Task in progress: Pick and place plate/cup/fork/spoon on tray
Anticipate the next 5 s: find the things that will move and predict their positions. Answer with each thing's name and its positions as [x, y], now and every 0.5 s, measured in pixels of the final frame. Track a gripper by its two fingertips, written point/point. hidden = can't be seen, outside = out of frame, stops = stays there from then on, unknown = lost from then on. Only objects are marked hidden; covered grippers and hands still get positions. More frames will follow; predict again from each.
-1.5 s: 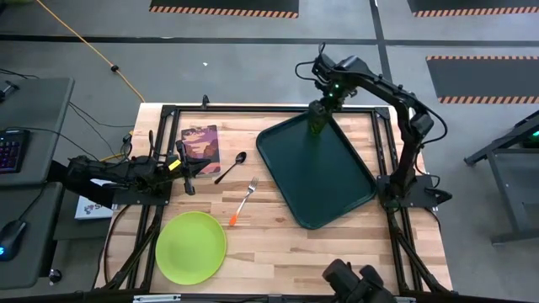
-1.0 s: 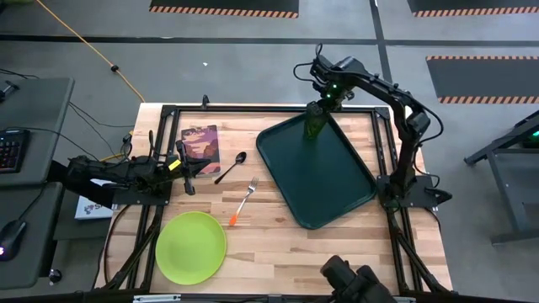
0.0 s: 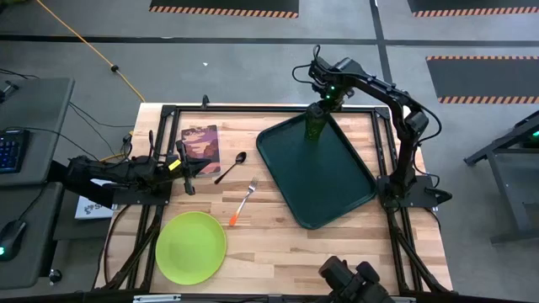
lime green plate: [191, 247] [191, 247] [191, 247] [191, 247] [191, 247] [191, 247] [191, 247] [191, 247] [194, 249] [210, 256] [281, 202]
robot's left gripper: [211, 161]/[211, 161] [211, 161]/[211, 161] [211, 161]/[211, 161] [211, 161]/[211, 161] [209, 158]/[209, 158] [220, 169]/[220, 181] [219, 205]/[216, 216] [216, 216]/[212, 226] [214, 222]/[212, 227] [220, 223]/[219, 223] [263, 175]/[263, 175]
robot's right gripper: [323, 115]/[328, 112] [322, 111]/[331, 104] [321, 110]/[327, 101] [330, 162]/[330, 151] [327, 177]/[323, 165] [320, 179]/[318, 167] stops

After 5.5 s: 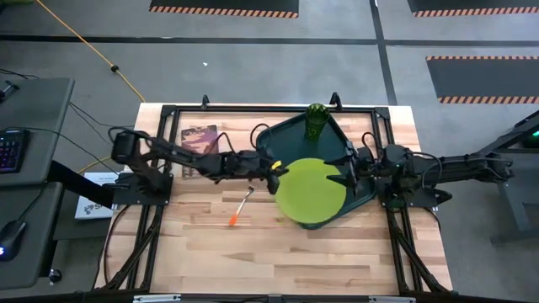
lime green plate: [311, 191] [312, 182] [313, 179] [313, 180] [314, 180] [316, 180] [318, 181] [318, 185] stops
robot's left gripper: [288, 169]/[288, 169] [289, 164]/[290, 165] [291, 151]/[296, 157] [288, 154]/[289, 163] [261, 159]/[262, 160] [259, 168]/[259, 169] stops
robot's right gripper: [328, 177]/[325, 164] [326, 179]/[324, 166] [326, 177]/[324, 165] [315, 181]/[315, 172] [292, 175]/[292, 174] [274, 173]/[274, 173] [283, 172]/[283, 172] [291, 165]/[291, 165] [304, 191]/[304, 191] [303, 229]/[303, 229] [306, 222]/[306, 222]

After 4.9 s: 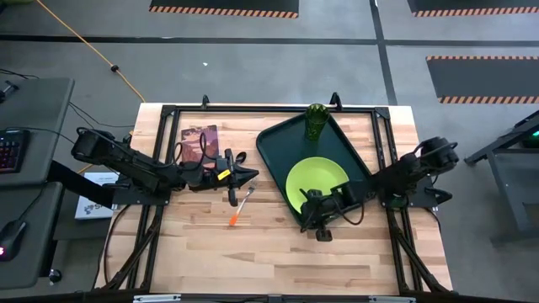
lime green plate: [318, 188] [317, 181] [317, 176] [317, 176] [318, 176] [322, 179] [323, 179] [322, 179] [322, 179] [323, 175] [323, 170]
robot's right gripper: [305, 224]/[305, 224] [315, 211]/[315, 211] [300, 201]/[300, 201] [275, 175]/[275, 175] [279, 170]/[279, 170] [287, 168]/[287, 168] [282, 171]/[282, 171] [296, 212]/[296, 212] [313, 214]/[313, 214] [320, 209]/[320, 209] [325, 202]/[325, 202]

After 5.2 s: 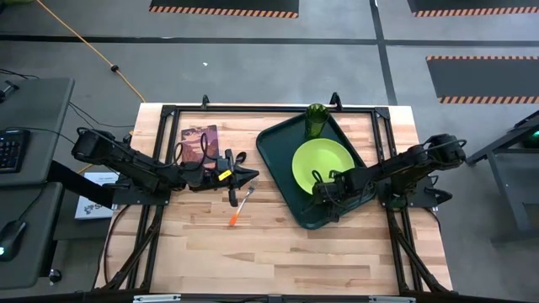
dark metal spoon: [232, 167] [232, 167] [232, 167] [232, 167] [232, 167] [232, 167] [229, 168] [232, 169] [259, 166] [280, 166] [295, 170]
robot's left gripper: [259, 173]/[259, 173] [259, 173]/[259, 173] [260, 176]/[260, 176] [261, 174]/[262, 177] [238, 152]/[244, 161] [230, 160]/[237, 167] [230, 163]/[236, 170] [233, 165]/[233, 165] [252, 169]/[252, 169] [284, 165]/[284, 165] [293, 167]/[293, 167]
robot's right gripper: [325, 202]/[325, 202] [323, 195]/[323, 195] [318, 203]/[318, 203] [321, 197]/[321, 197] [321, 187]/[321, 187] [320, 187]/[320, 187] [320, 187]/[320, 187] [320, 187]/[320, 187] [321, 181]/[321, 181] [312, 171]/[313, 166] [302, 168]/[306, 161]

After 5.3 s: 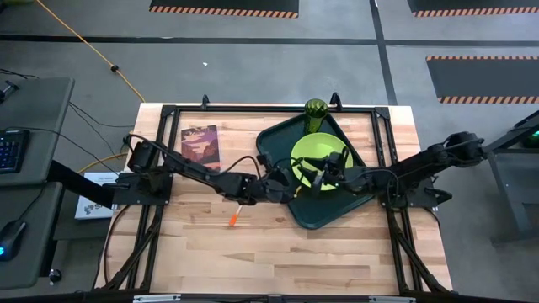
dark metal spoon: [303, 173] [305, 175] [305, 172] [315, 194] [310, 223] [300, 246] [293, 240] [291, 236] [291, 229] [297, 212] [283, 201]
robot's left gripper: [291, 166]/[291, 166] [295, 173]/[295, 173] [290, 174]/[290, 174] [280, 174]/[281, 179] [289, 213]/[281, 222] [295, 237]/[286, 240] [287, 251]/[277, 253] [286, 246]/[283, 247] [284, 241]/[284, 241] [289, 223]/[289, 223] [295, 198]/[295, 198]
robot's right gripper: [298, 168]/[303, 160] [296, 174]/[301, 164] [302, 170]/[302, 169] [316, 185]/[316, 185] [322, 241]/[322, 241] [320, 246]/[320, 246] [314, 239]/[314, 239] [313, 239]/[313, 239] [310, 232]/[305, 228] [322, 208]/[313, 192] [326, 186]/[324, 172]

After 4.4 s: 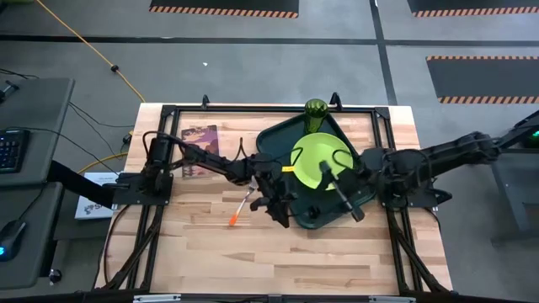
dark metal spoon: [300, 215] [286, 203] [271, 192] [269, 215] [264, 215] [267, 214] [270, 213] [271, 199] [271, 181] [270, 163] [275, 163]
robot's left gripper: [288, 227]/[288, 227] [295, 204]/[295, 204] [287, 187]/[287, 187] [283, 186]/[283, 186] [274, 193]/[274, 194] [269, 203]/[272, 214] [265, 210]/[270, 219] [263, 211]/[264, 211] [259, 191]/[259, 191] [270, 163]/[270, 163] [284, 159]/[284, 159]
robot's right gripper: [321, 215]/[310, 201] [326, 190]/[323, 175] [324, 183]/[324, 169] [324, 183]/[324, 168] [324, 183]/[324, 168] [324, 183]/[324, 169] [324, 183]/[324, 169] [322, 185]/[322, 170] [320, 186]/[320, 171] [297, 195]/[296, 180] [276, 176]/[282, 163]

